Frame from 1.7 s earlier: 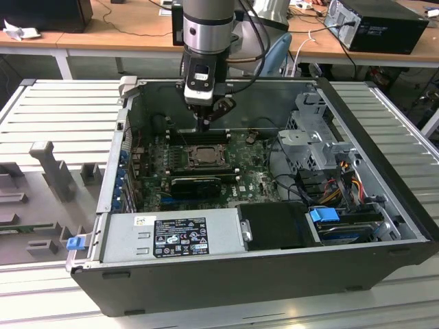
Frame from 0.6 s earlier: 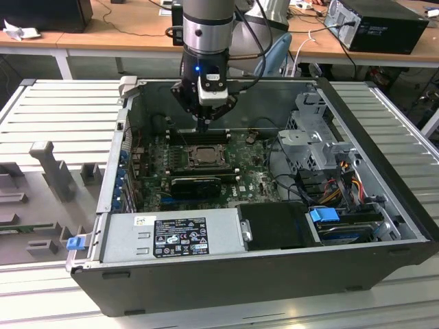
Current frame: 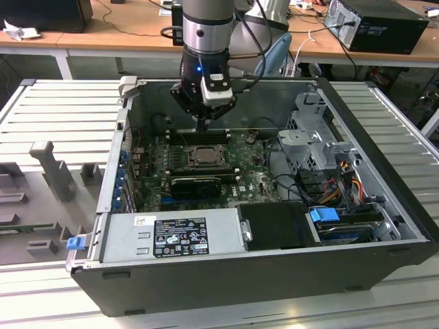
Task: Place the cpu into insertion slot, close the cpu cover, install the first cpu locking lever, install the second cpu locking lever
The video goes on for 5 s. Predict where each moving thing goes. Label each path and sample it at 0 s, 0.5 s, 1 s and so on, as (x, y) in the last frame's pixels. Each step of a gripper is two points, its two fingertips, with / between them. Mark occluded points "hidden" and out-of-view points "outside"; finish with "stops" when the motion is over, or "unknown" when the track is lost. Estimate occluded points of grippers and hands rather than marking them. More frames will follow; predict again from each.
gripper: (203, 133)/(202, 133) (202, 133)/(202, 133) (202, 133)/(202, 133) (199, 133)/(199, 133) (191, 132)/(191, 132) (181, 132)/(181, 132) (181, 134)/(181, 134) (181, 134)/(180, 134) (179, 136)/(179, 136) (175, 136)/(175, 137) (171, 135)/(171, 135)

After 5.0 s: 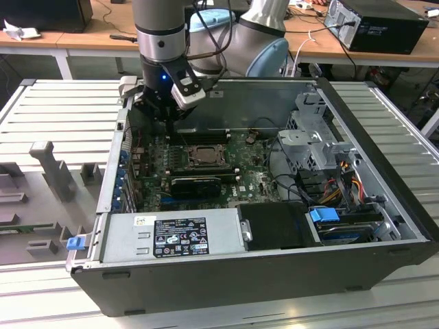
first metal cpu locking lever: (183, 138) (183, 138) (183, 138) (185, 137) (187, 136) (197, 139) (202, 140) stops
gripper: (171, 135)/(171, 135) (171, 132)/(171, 132) (173, 132)/(173, 132) (179, 132)/(179, 132) (183, 132)/(183, 132) (188, 132)/(187, 132) (193, 132)/(192, 132) (196, 132)/(196, 132) (199, 131)/(198, 131) stops

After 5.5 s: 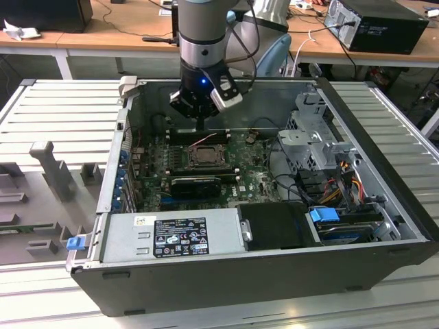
gripper: (200, 130)/(200, 130) (202, 131)/(202, 131) (205, 135)/(205, 135) (208, 136)/(207, 136) (209, 137)/(209, 137) (210, 139)/(210, 139) (211, 141)/(211, 141) (211, 143)/(211, 143) (212, 145)/(212, 145) (212, 146)/(212, 146) (212, 141)/(212, 141)

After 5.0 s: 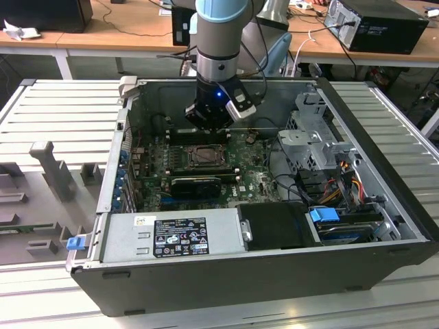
gripper: (212, 141)/(212, 141) (213, 142)/(212, 142) (213, 142)/(212, 142) (213, 139)/(213, 139) (214, 135)/(213, 135) (214, 140)/(214, 140) (216, 149)/(216, 149) (215, 153)/(215, 153) (212, 158)/(212, 158) (203, 160)/(203, 160) (199, 164)/(199, 164)

